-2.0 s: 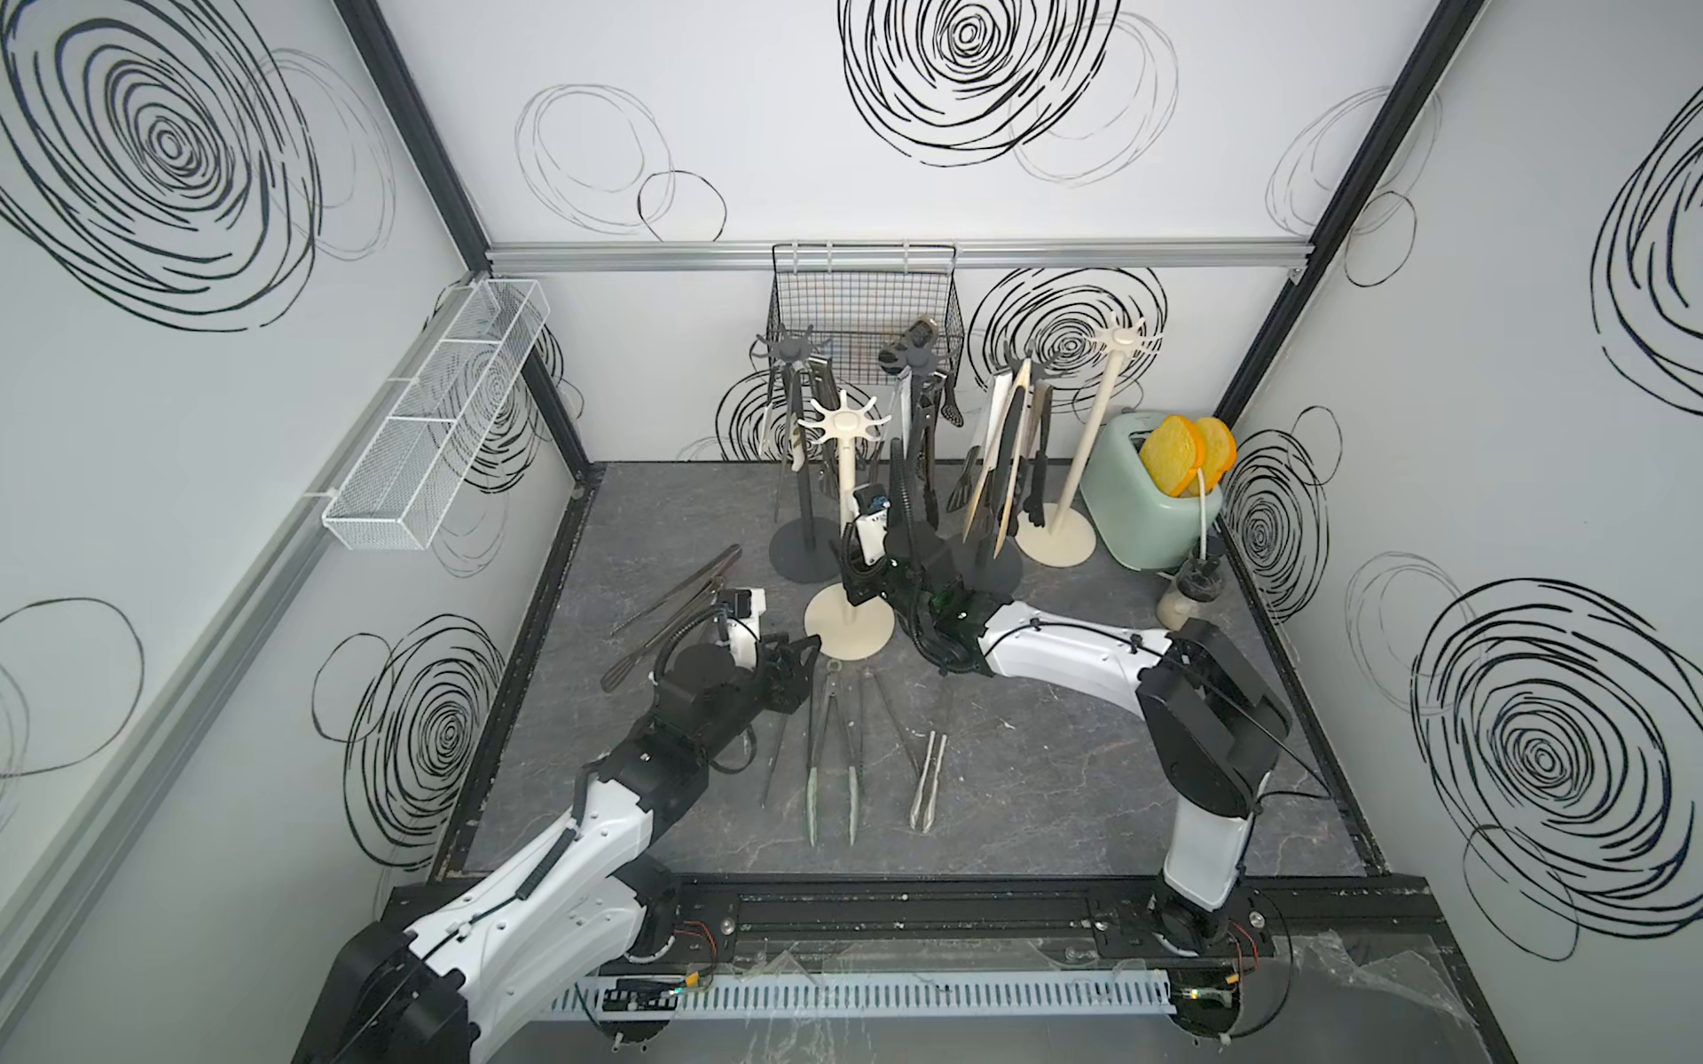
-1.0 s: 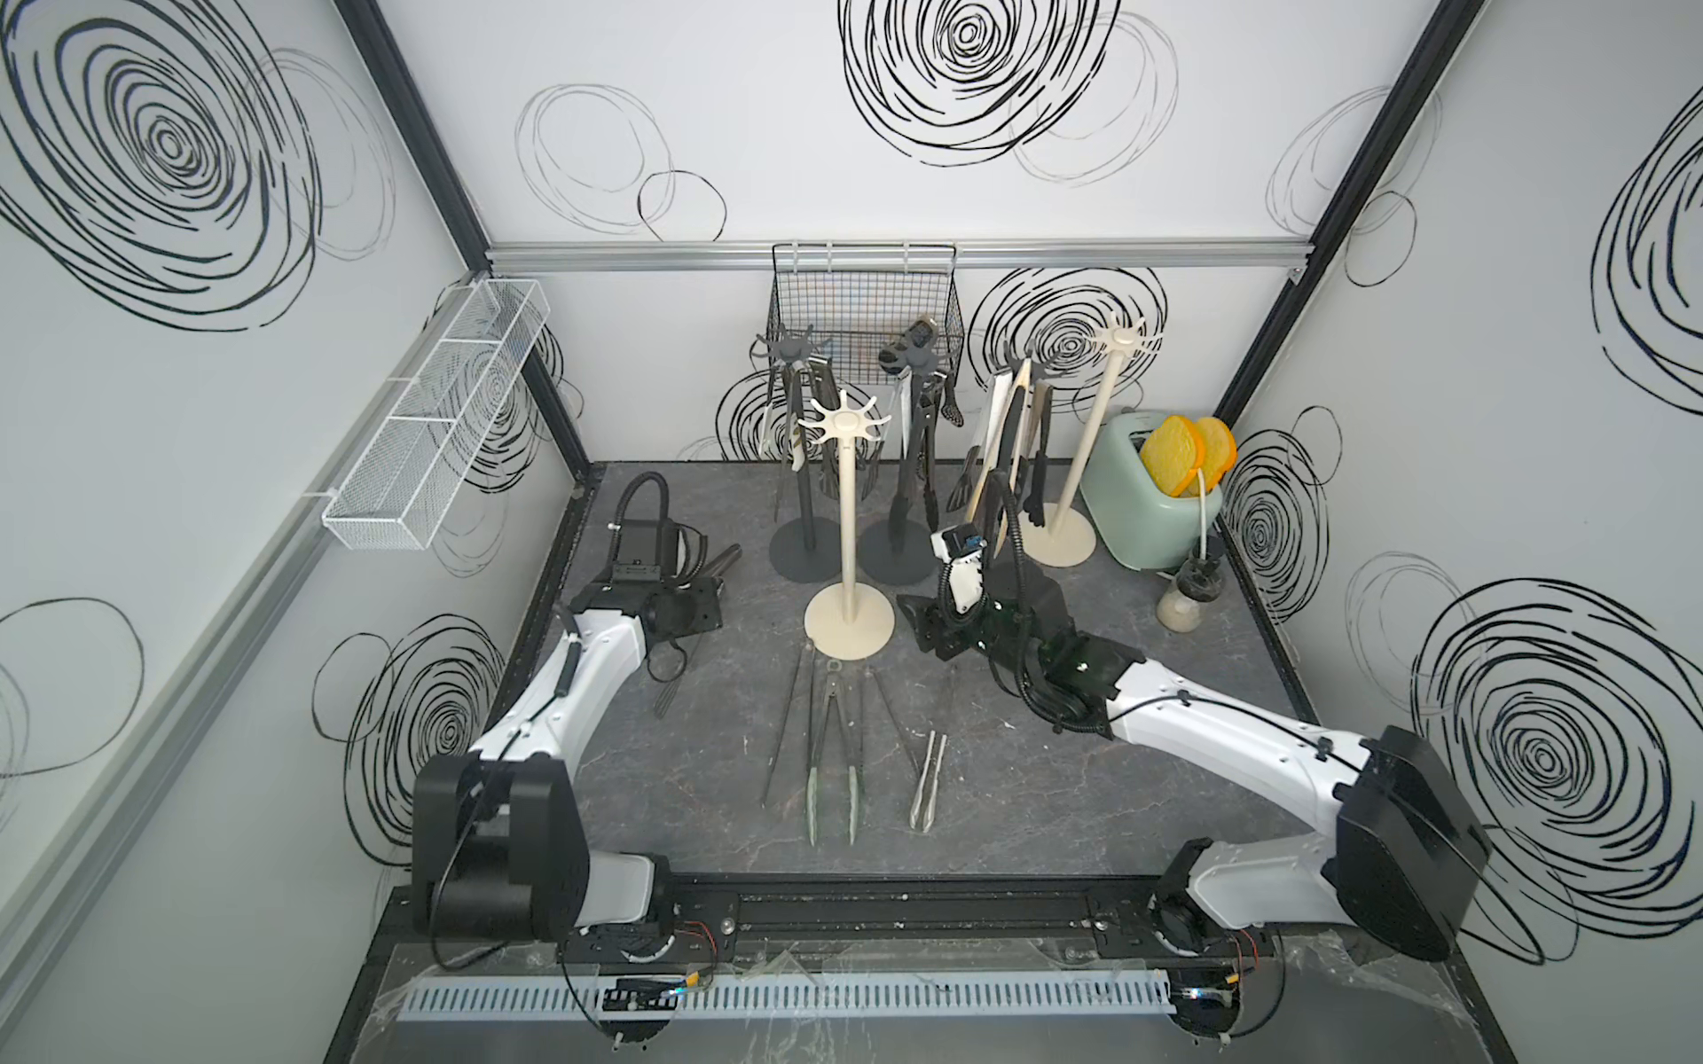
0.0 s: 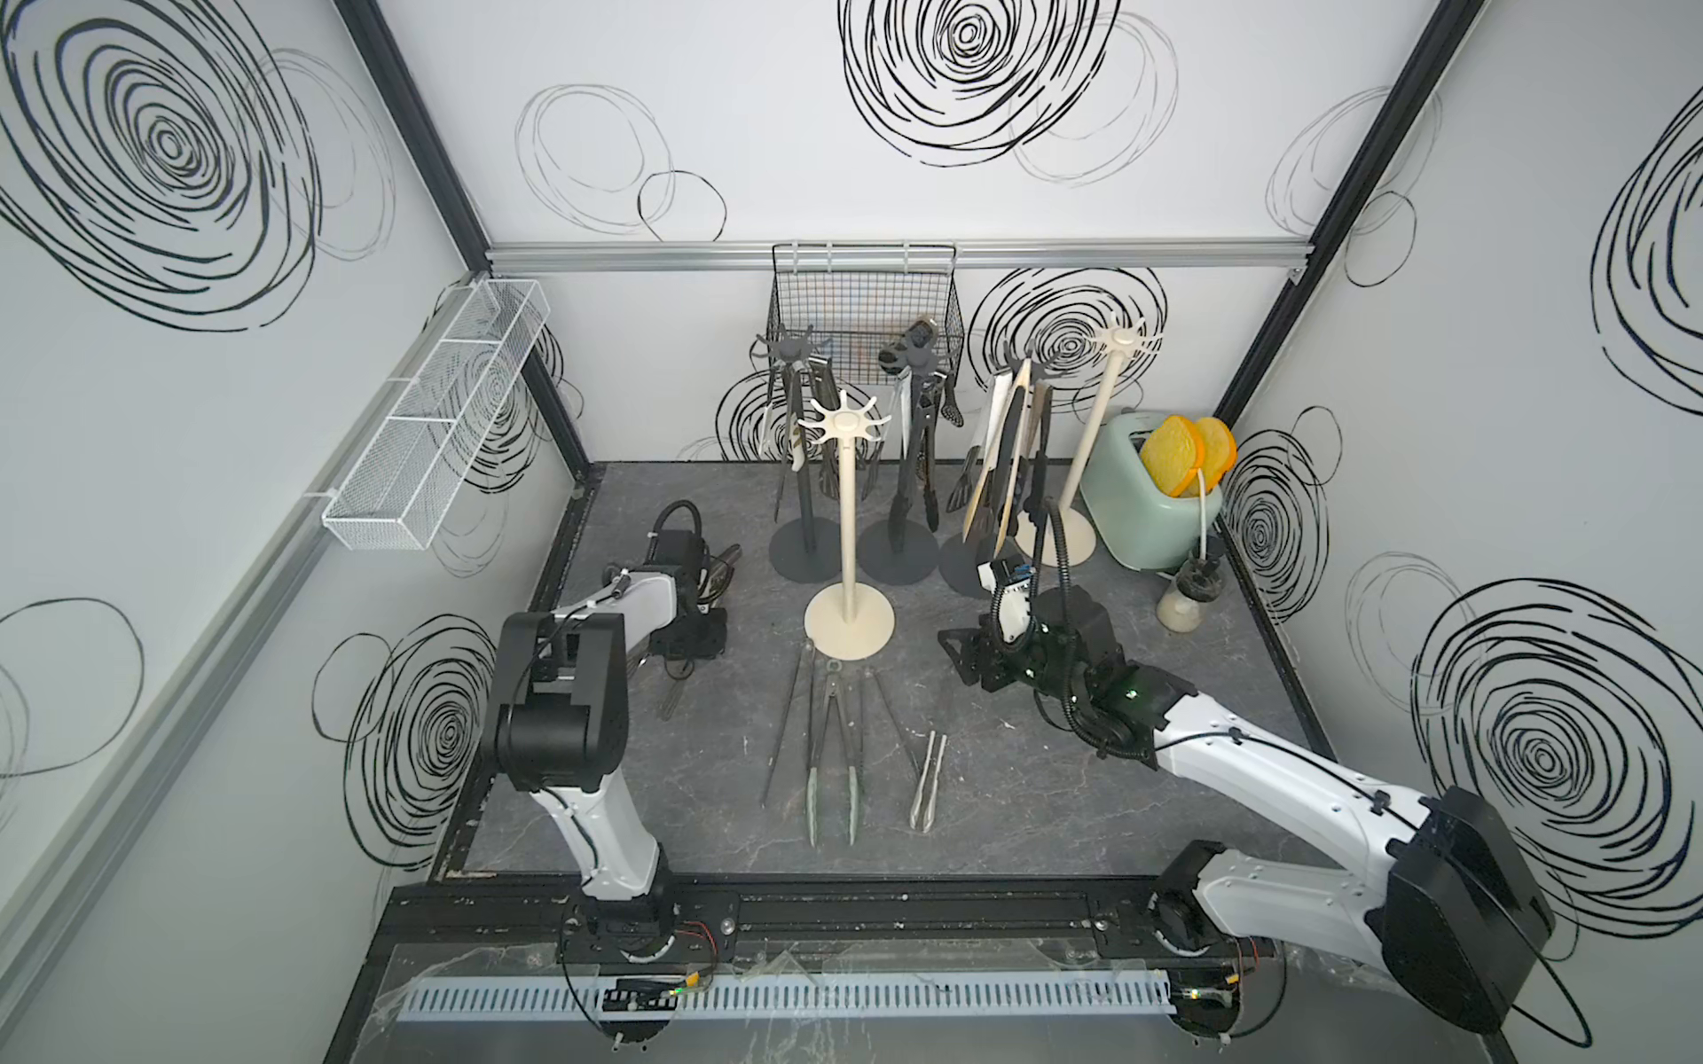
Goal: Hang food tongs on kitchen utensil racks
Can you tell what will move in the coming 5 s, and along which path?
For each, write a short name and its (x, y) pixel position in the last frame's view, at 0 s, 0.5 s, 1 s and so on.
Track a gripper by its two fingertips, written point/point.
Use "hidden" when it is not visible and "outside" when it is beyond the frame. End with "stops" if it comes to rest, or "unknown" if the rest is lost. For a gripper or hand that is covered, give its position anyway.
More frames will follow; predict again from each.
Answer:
dark slotted metal tongs: (670, 636) (695, 629) (712, 594) (732, 537) (764, 517) (784, 506) (803, 499) (813, 505) (818, 508) stops
robot's left gripper: (698, 652)/(714, 652) (715, 651)/(720, 652) (725, 635)/(729, 635) (742, 536)/(747, 536) (793, 521)/(798, 523) (809, 510)/(813, 512) (819, 507)/(823, 509) (829, 527)/(833, 529) stops
robot's right gripper: (940, 636)/(979, 621) (946, 631)/(985, 618) (956, 632)/(996, 619) stops

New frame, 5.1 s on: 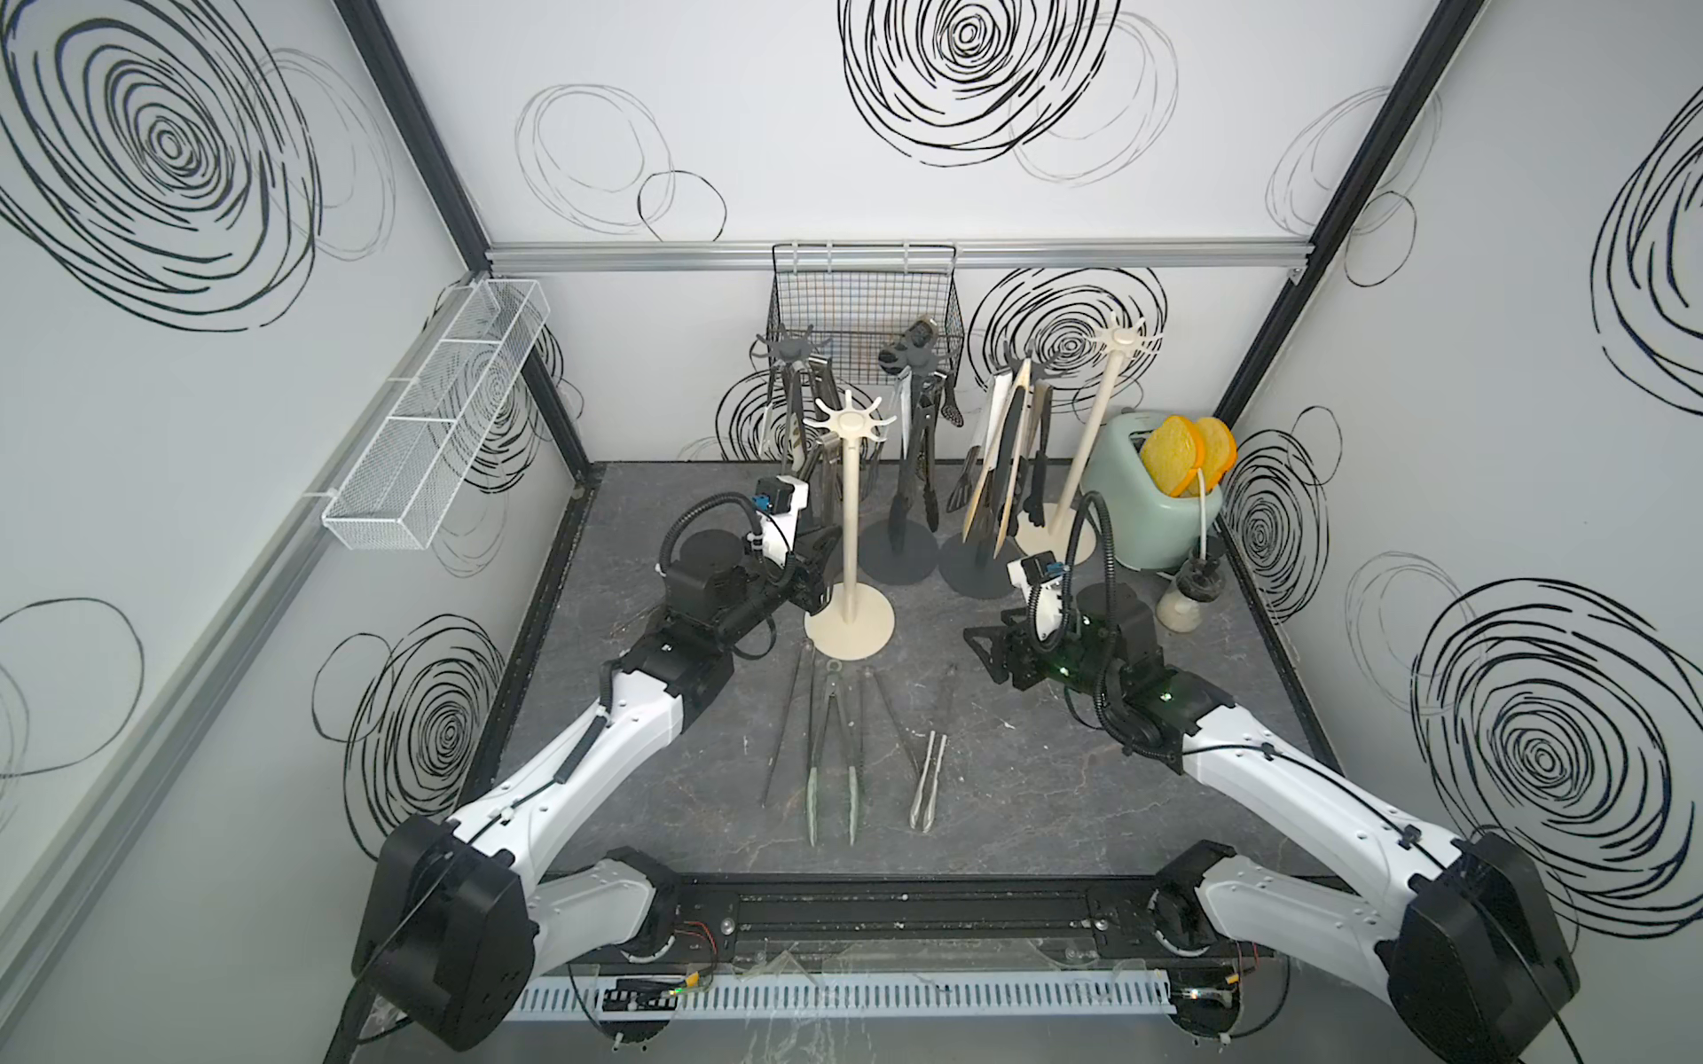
cream-tipped tongs: (934, 753) (934, 753) (934, 753) (934, 753) (934, 753) (937, 753) (950, 751) (964, 738) (970, 668) (952, 558) (920, 502)
robot's left gripper: (837, 531)/(842, 533) (839, 564)/(847, 567) (834, 580)/(844, 584) (802, 605)/(818, 607) (786, 627)/(804, 628) stops
robot's right gripper: (965, 634)/(1001, 617) (966, 637)/(1001, 620) (967, 646)/(1003, 631) (942, 696)/(980, 686) (940, 737)/(978, 734) (941, 752)/(975, 750) (945, 753)/(964, 752) (966, 741)/(970, 741) (962, 680)/(966, 679) (965, 549)/(968, 547) (912, 496)/(914, 494)

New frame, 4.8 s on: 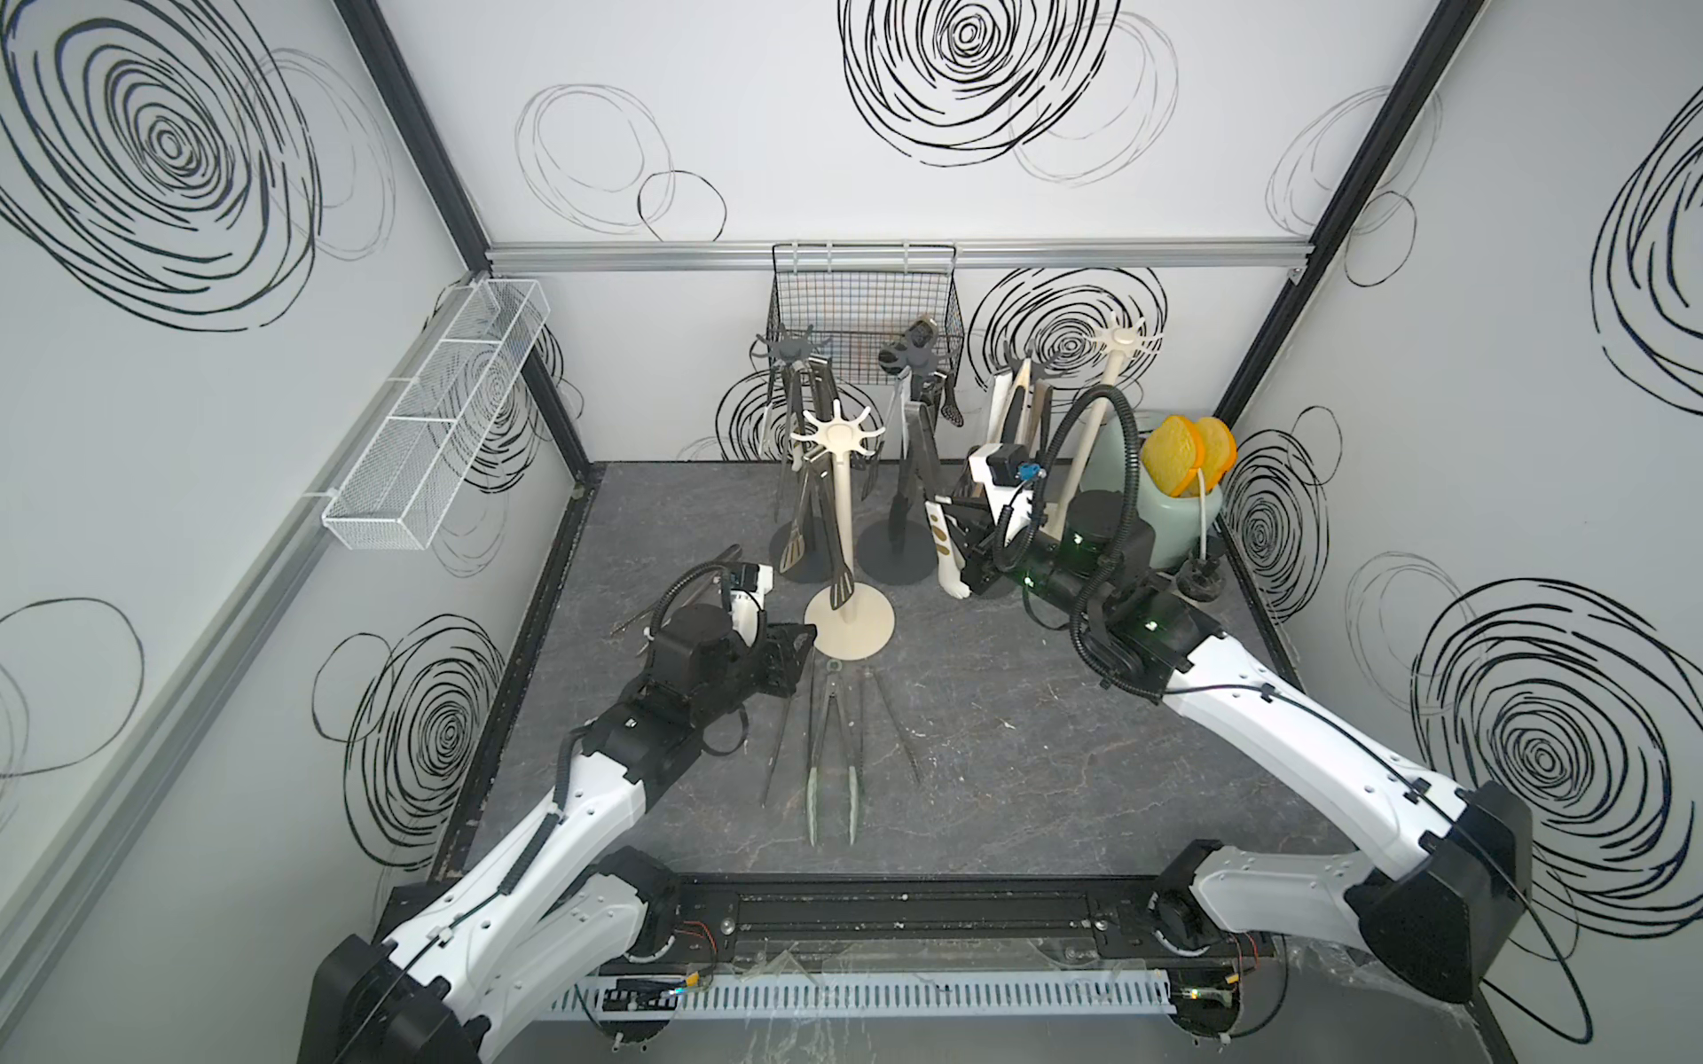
cream-tipped tongs: (934, 505) (899, 497) (893, 502) (887, 522) (886, 531) (882, 530) stops
robot's left gripper: (798, 629)/(815, 631) (800, 629)/(817, 631) (801, 628)/(817, 630) (801, 629)/(818, 631) (802, 629)/(818, 631) (803, 629)/(820, 631) (803, 629)/(820, 631) (796, 632)/(814, 634) (732, 605)/(762, 602) (693, 601)/(723, 600) (688, 588)/(715, 591)
robot's right gripper: (933, 506)/(936, 503) (897, 498)/(899, 496) (886, 500)/(888, 497) (880, 520)/(882, 517) (880, 536)/(882, 533) (878, 537)/(881, 534) (874, 549)/(881, 543) (878, 576)/(892, 565) (923, 614)/(946, 597) (967, 650)/(994, 633) (975, 659)/(1003, 643)

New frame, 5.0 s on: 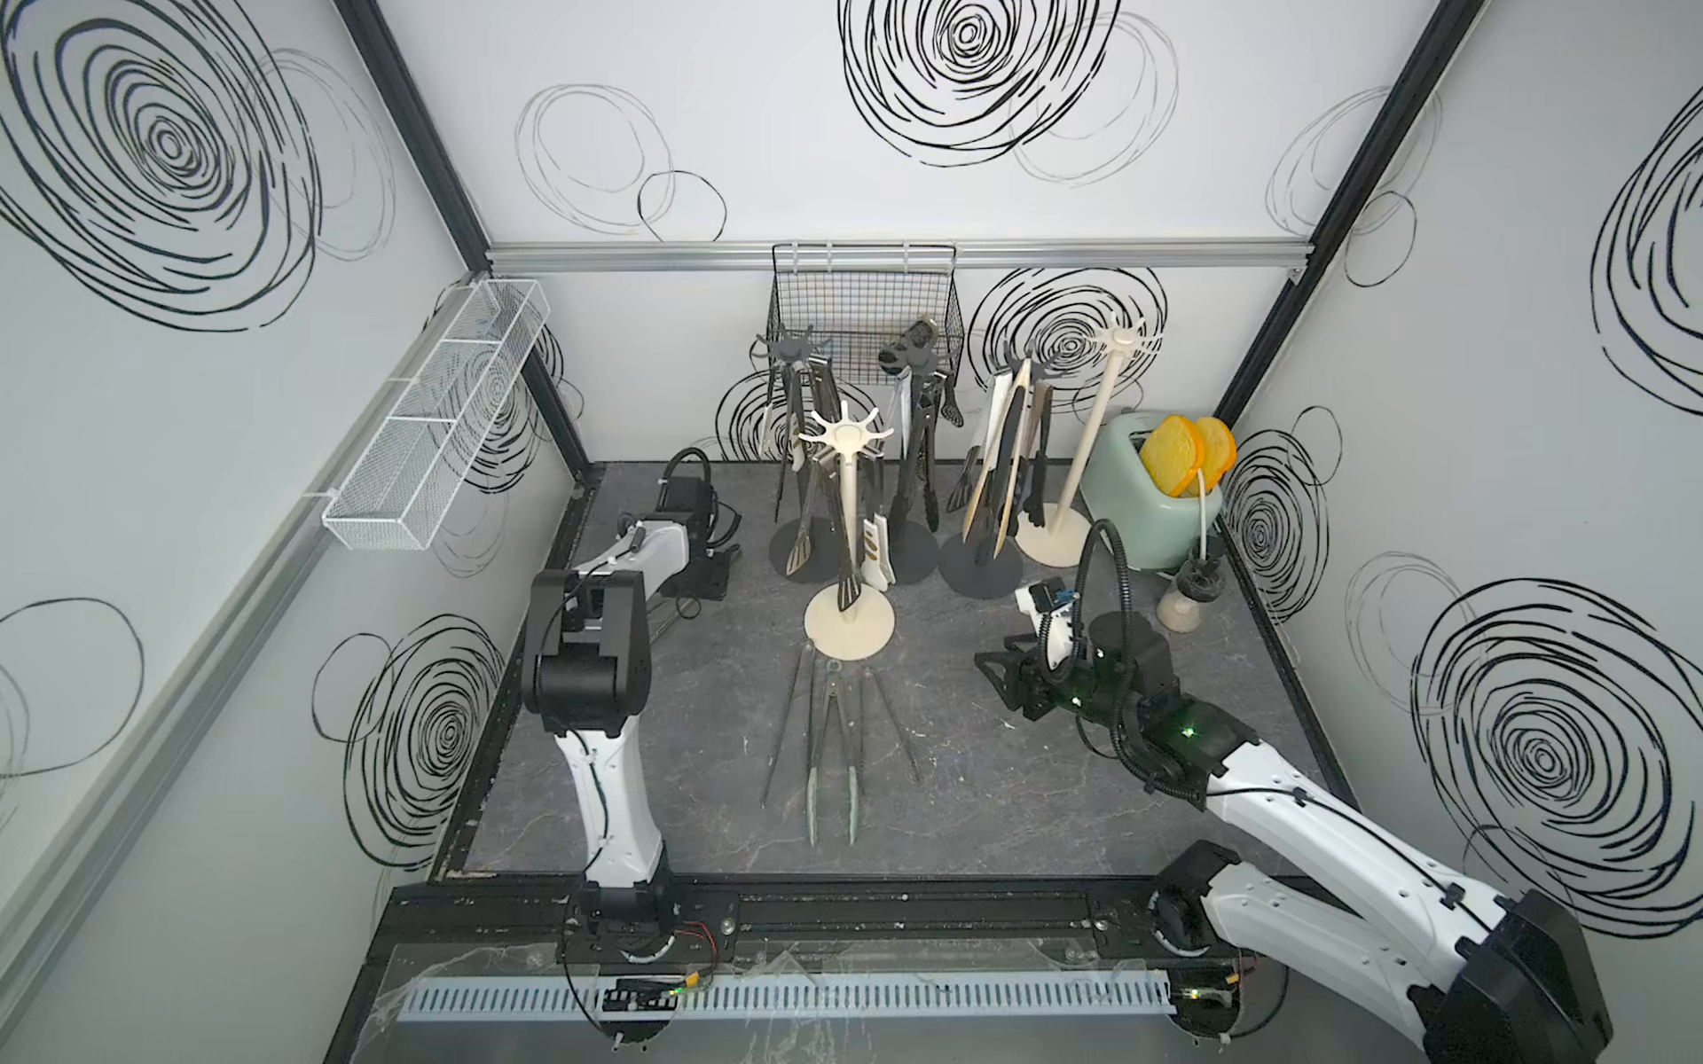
thin steel tongs: (678, 596) (678, 596) (682, 593) (691, 588) (693, 568) (694, 538) (733, 528) (813, 546) (856, 555) stops
robot's left gripper: (688, 588)/(715, 591) (695, 591)/(716, 594) (704, 593)/(720, 594) (708, 593)/(714, 593) (710, 597)/(712, 597) (700, 523)/(702, 523) (741, 497)/(743, 497) (811, 510)/(814, 510) (860, 516)/(863, 516) (870, 530)/(873, 530) (861, 529)/(864, 529)

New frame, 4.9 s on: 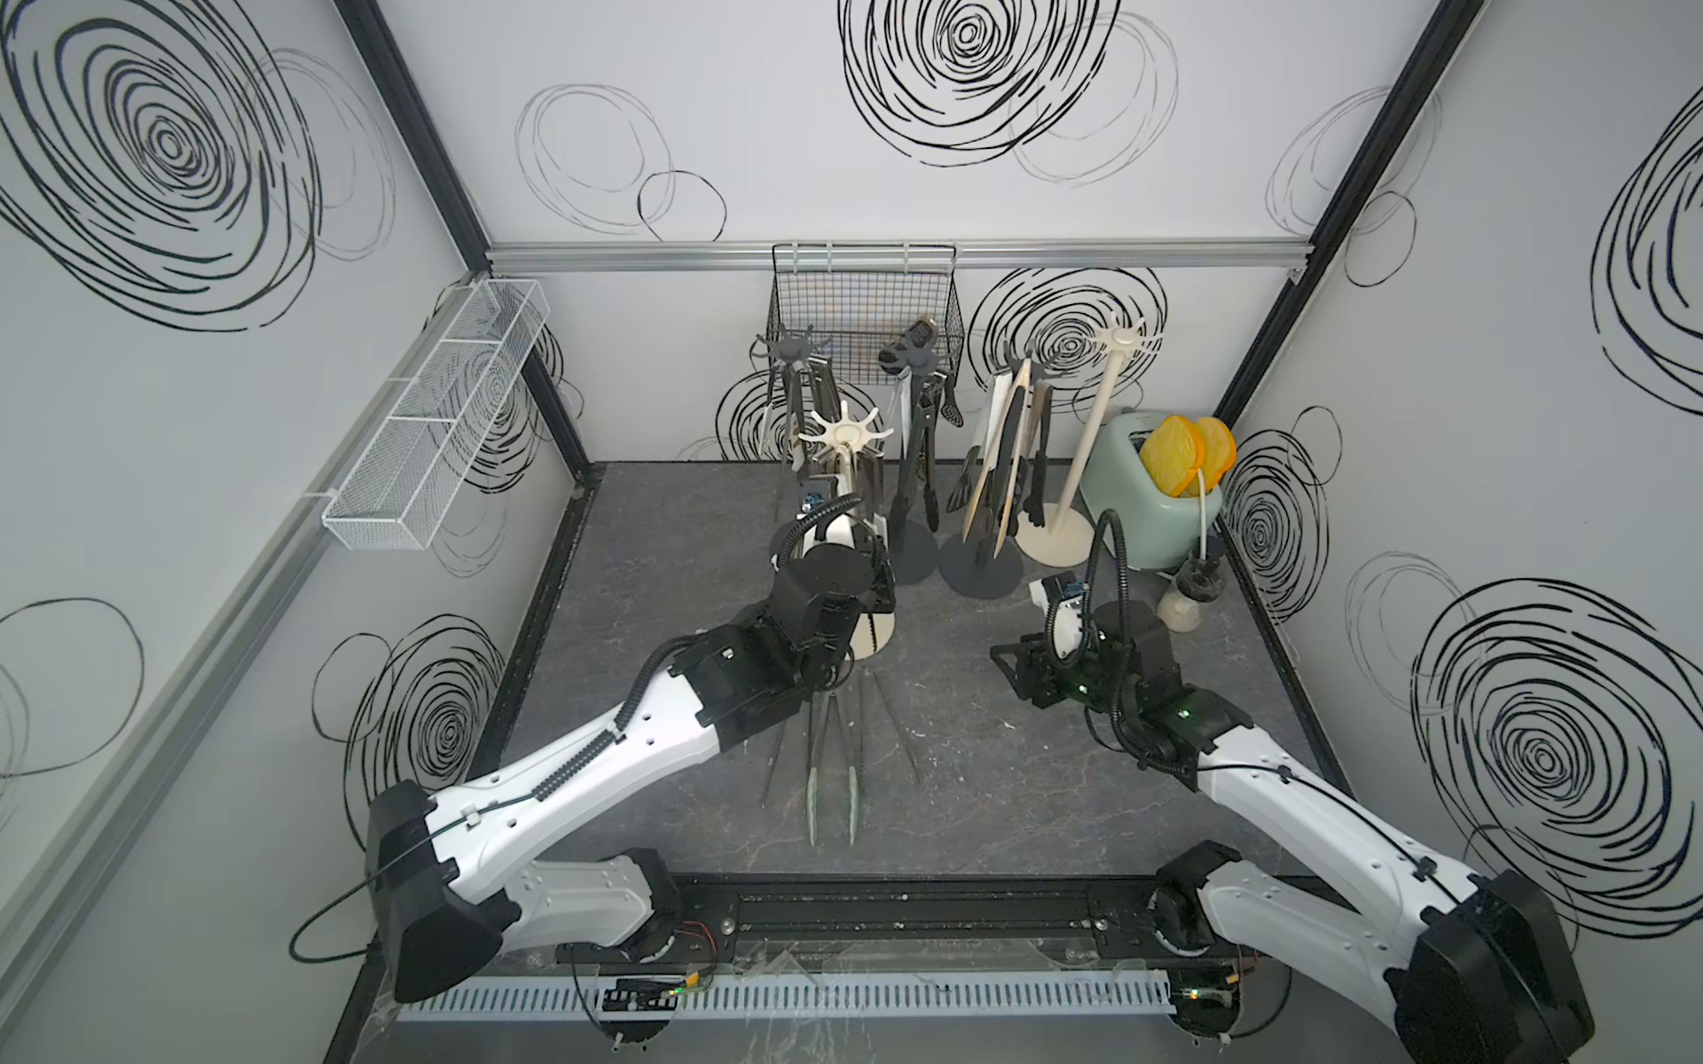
cream utensil rack: (1086, 450) (1086, 450) (1086, 450) (1086, 450) (1086, 450) (1086, 450) (1086, 450) (1086, 450) (1086, 450) (1089, 457) (1092, 485)
robot's left gripper: (860, 528)/(863, 528) (864, 533)/(867, 532) (866, 535)/(870, 535) (867, 544)/(874, 544) (855, 573)/(882, 574) (844, 614)/(875, 620) (808, 625)/(839, 630) (795, 627)/(825, 631) stops
robot's right gripper: (991, 652)/(1020, 642) (992, 652)/(1021, 642) (992, 652)/(1020, 642) (991, 654)/(1019, 644) (999, 648)/(1030, 639) (1061, 614)/(1101, 619) (1075, 498)/(1124, 504) (1066, 453)/(1115, 454) (1066, 442)/(1102, 439) (1076, 443)/(1087, 442) (1087, 478)/(1098, 478)

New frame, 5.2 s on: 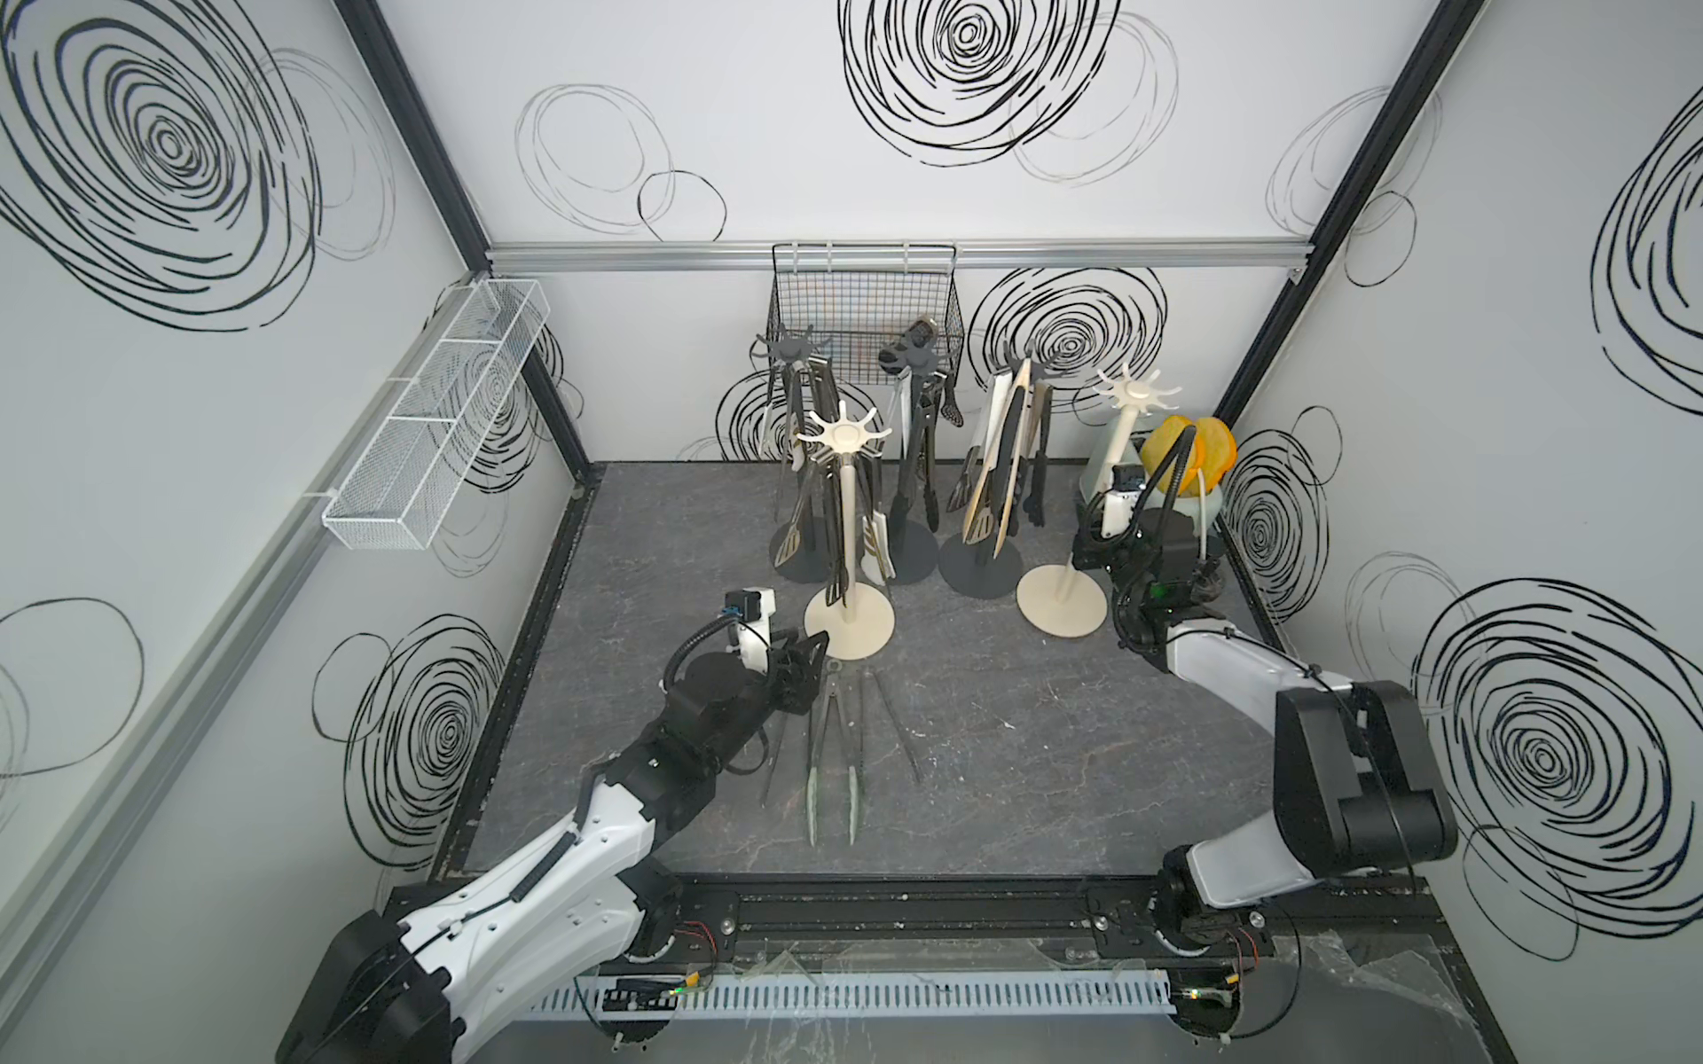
cream utensil rack: (1094, 508) (1017, 548) (963, 543) stops
thin steel tongs: (796, 721) (796, 721) (796, 721) (796, 721) (796, 721) (796, 721) (796, 721) (796, 721) (800, 723) (818, 714) (846, 698)
robot's left gripper: (796, 631)/(825, 635) (794, 635)/(823, 639) (794, 640)/(823, 644) (794, 643)/(823, 648) (791, 664)/(819, 667) (801, 688)/(818, 689) (808, 706)/(818, 707) (806, 711)/(817, 712) (798, 721)/(807, 722) (784, 727)/(786, 727) (805, 733)/(808, 733)
robot's right gripper: (1079, 504)/(1090, 503) (1003, 550)/(1014, 546) (949, 543)/(960, 539) (942, 540)/(953, 537) (941, 541)/(959, 537) (954, 545)/(992, 537) (980, 577)/(1020, 569) (983, 582)/(1024, 575) (991, 583)/(1032, 577) (1002, 583)/(1043, 577) (1032, 579)/(1074, 576)

